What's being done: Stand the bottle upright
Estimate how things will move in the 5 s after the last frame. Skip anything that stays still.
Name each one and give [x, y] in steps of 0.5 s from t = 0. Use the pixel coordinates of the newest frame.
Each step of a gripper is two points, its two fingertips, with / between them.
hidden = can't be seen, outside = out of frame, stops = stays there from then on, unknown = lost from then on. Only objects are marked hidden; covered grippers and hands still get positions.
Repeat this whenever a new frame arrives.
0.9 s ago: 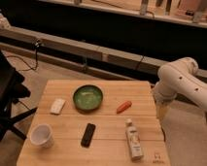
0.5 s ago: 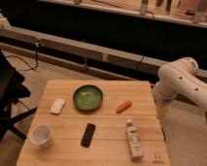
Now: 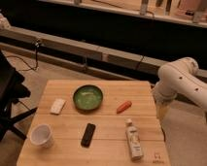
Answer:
robot's right gripper: [159, 118]/[153, 95] [159, 118]/[153, 95] [159, 118]/[153, 95] [158, 118]/[154, 96] [158, 119]/[154, 96] [157, 119]/[154, 96] [155, 119]/[154, 97] [154, 119]/[154, 97] stops

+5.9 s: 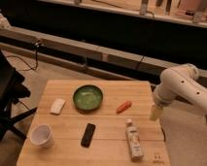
robot's right gripper: [153, 119]/[154, 97] [153, 119]/[154, 97] [153, 119]/[154, 97] [153, 119]/[154, 97] [149, 119]/[152, 99] [146, 120]/[150, 100] [142, 121]/[148, 102] [137, 123]/[145, 104] [134, 124]/[143, 106] [134, 125]/[143, 107] [133, 126]/[142, 108]

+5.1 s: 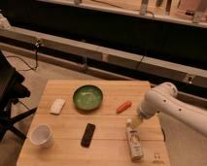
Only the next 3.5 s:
white labeled plastic bottle: [135, 141] [135, 141] [135, 142] [135, 142] [136, 142] [139, 141] [141, 140] [144, 139]
robot's right gripper: [133, 126]/[142, 109] [132, 126]/[142, 109] [126, 125]/[137, 109] [122, 127]/[135, 112] [122, 129]/[135, 116] [123, 132]/[136, 119] [127, 128]/[131, 124] [129, 124]/[130, 123]

